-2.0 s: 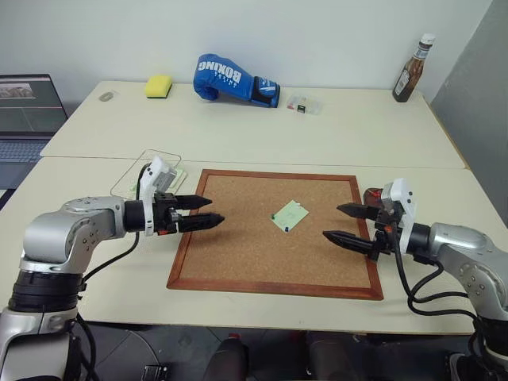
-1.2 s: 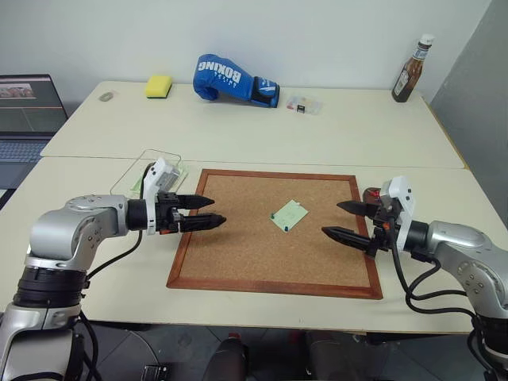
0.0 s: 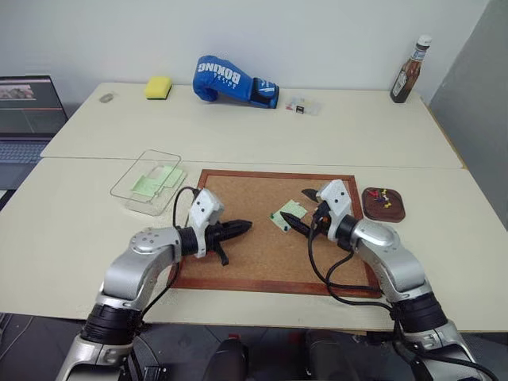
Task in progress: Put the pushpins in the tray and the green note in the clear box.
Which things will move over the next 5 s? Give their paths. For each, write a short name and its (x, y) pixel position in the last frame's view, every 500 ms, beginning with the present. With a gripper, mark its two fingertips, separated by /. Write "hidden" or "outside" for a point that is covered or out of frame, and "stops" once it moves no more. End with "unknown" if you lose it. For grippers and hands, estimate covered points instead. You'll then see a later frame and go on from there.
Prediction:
white pushpin: (298, 204) (298, 204) hidden hidden hidden hidden hidden (374, 199) stops
left gripper: (251, 222)/(252, 225) (257, 231)/(258, 233) (257, 230)/(258, 233) (257, 230)/(258, 232) (257, 230)/(258, 232) (256, 230)/(257, 233) stops
right gripper: (302, 190)/(279, 212) (298, 189)/(276, 208) (294, 188)/(279, 201) (291, 185)/(284, 191) (304, 182)/(301, 184) (377, 180)/(375, 183) (376, 196)/(373, 198) (389, 187)/(367, 200) (323, 206)/(305, 229) (286, 211)/(271, 237) (278, 215)/(266, 233)

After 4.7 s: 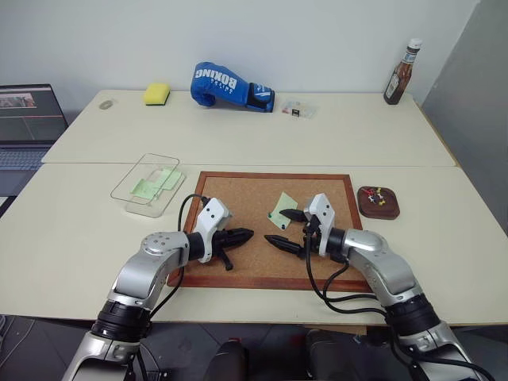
blue pushpin: (283, 226) (282, 226) (282, 226) hidden hidden hidden hidden hidden hidden (375, 198) (374, 198)
right gripper: (279, 212)/(264, 236) (276, 217)/(268, 231) (275, 220)/(272, 226) (279, 204)/(277, 207) (341, 186)/(339, 189) (379, 191)/(376, 193) (379, 195)/(370, 201) (371, 184)/(349, 199) (316, 195)/(296, 219) (270, 212)/(256, 236) (263, 208)/(251, 226)

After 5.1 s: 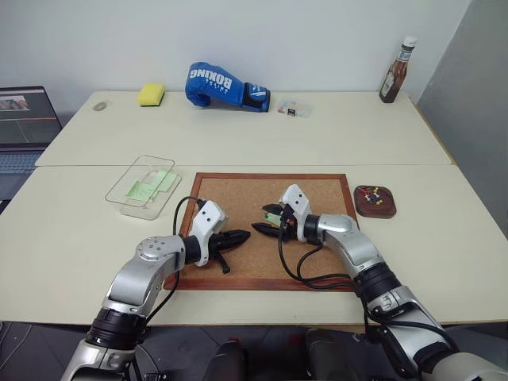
green paper note: (278, 214) (280, 209) (289, 184) (303, 167) (311, 174) (300, 197) (291, 205) (289, 204) (282, 202) (271, 201) (282, 195)
left gripper: (250, 232)/(251, 234) (250, 232)/(251, 235) (250, 233)/(251, 235) (253, 231)/(255, 235) (259, 206)/(268, 215) (270, 193)/(280, 216) (286, 187)/(289, 215) (296, 191)/(294, 207) (288, 194)/(287, 200) (274, 193)/(274, 197) (284, 188)/(285, 190)
right gripper: (262, 207)/(251, 225) (261, 210)/(257, 217) (267, 187)/(265, 190) (280, 169)/(278, 172) (289, 177)/(287, 179) (282, 201)/(281, 204) (275, 210)/(275, 214) (272, 211)/(272, 214) (270, 211)/(270, 215) (268, 210)/(268, 214) (323, 188)/(322, 191)

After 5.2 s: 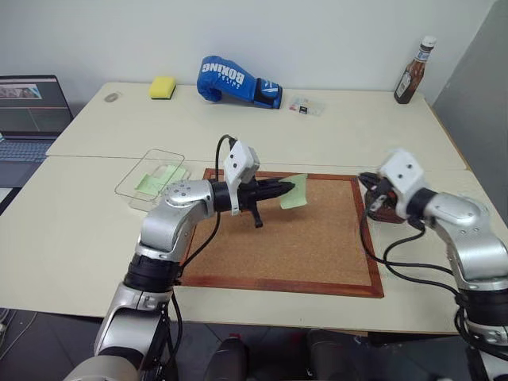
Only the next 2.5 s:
green paper note: (293, 191) (308, 204) (304, 204) (302, 200) (156, 143) (155, 175)
left gripper: (294, 184)/(295, 187) (310, 196)/(310, 198) (306, 197)/(306, 199) (304, 193)/(304, 195) (150, 137)/(153, 138) (146, 155)/(150, 156)
right gripper: (360, 174)/(358, 176) (387, 192)/(384, 194) (382, 196)/(379, 199) (387, 175)/(364, 200) (312, 156)/(292, 185) (293, 164)/(272, 193)

